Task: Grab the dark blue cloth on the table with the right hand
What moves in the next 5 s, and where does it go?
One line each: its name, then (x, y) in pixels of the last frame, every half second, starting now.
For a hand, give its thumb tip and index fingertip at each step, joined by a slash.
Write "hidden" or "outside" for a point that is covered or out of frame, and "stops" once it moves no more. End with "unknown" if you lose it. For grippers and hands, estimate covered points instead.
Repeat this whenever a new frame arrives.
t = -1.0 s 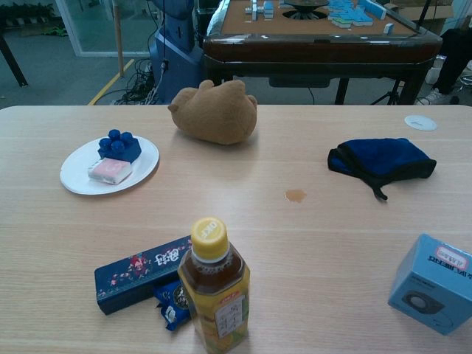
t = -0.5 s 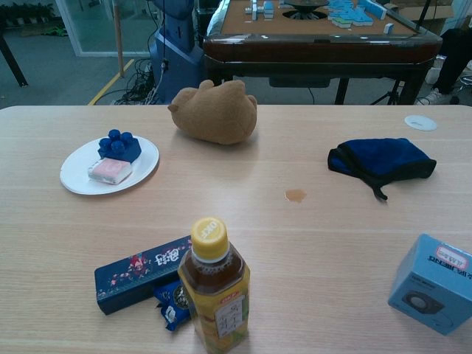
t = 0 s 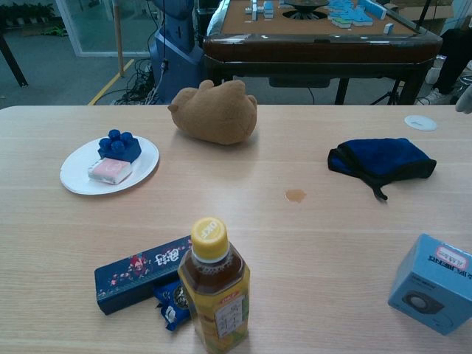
dark blue cloth: (381, 162) (381, 162) (381, 162) (386, 173) (384, 177) (384, 177) (392, 178) (366, 164) (326, 186) (324, 199) (332, 194)
right robot hand: (471, 161)/(457, 110) (431, 166)/(402, 114) (406, 181)/(381, 138) (406, 209)/(367, 161) (425, 176)/(389, 121) (392, 195)/(364, 146) (388, 194)/(372, 161) (352, 161)/(344, 131) (312, 183)/(303, 154) (308, 198)/(297, 170) (313, 195)/(303, 169)

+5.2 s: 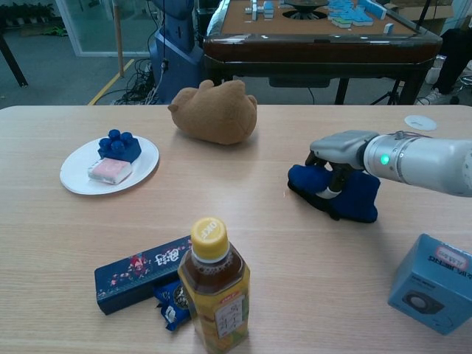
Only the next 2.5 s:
dark blue cloth: (336, 192) (297, 218) (323, 197) (373, 165) (400, 159) (388, 174)
right robot hand: (316, 194)/(305, 168) (278, 224)/(264, 195) (309, 195)/(298, 169) (358, 160)/(351, 135) (397, 144)/(386, 110) (411, 145)/(391, 94)

